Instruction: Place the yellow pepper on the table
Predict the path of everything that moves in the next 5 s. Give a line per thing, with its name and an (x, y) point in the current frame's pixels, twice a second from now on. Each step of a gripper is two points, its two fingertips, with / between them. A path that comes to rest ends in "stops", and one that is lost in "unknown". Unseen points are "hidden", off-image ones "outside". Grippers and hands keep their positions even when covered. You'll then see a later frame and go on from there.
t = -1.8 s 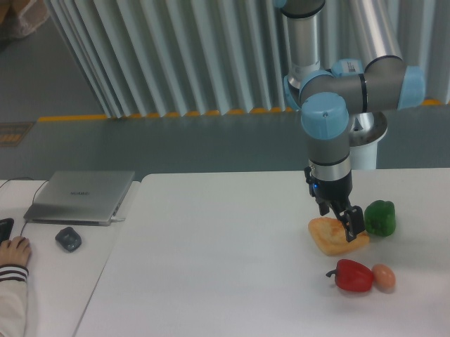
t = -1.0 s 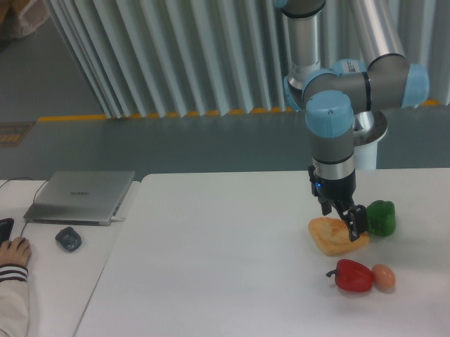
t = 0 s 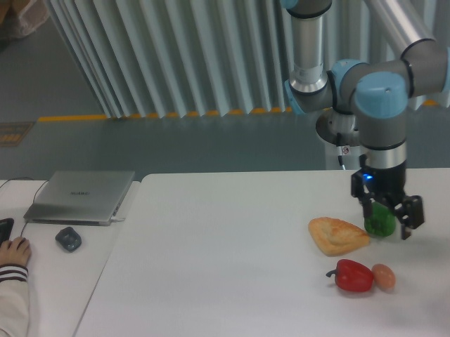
gripper: (407, 236)/(371, 217) (448, 230)/(407, 213) outside/(412, 209) outside/(443, 221) outside outside outside outside outside outside outside

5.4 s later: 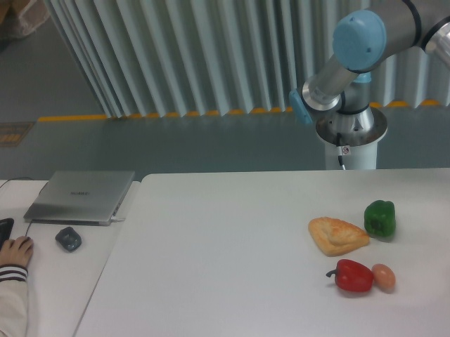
yellow pepper: hidden hidden hidden hidden hidden hidden hidden hidden hidden (399, 240) (390, 245)
gripper: outside outside outside outside outside outside outside outside outside/(432, 233) (415, 248)/(394, 229) (406, 252)/(387, 233)

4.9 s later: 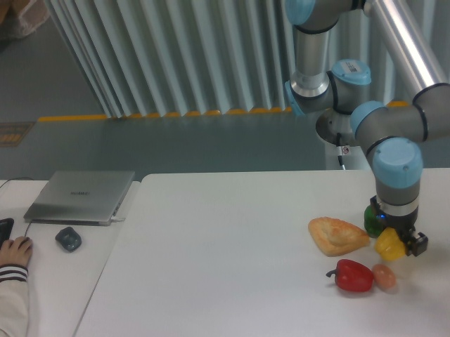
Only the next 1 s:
yellow pepper: (391, 244) (385, 252) (383, 249)
gripper: (410, 250)/(390, 231) (405, 260)/(380, 236) (408, 261)/(379, 234)

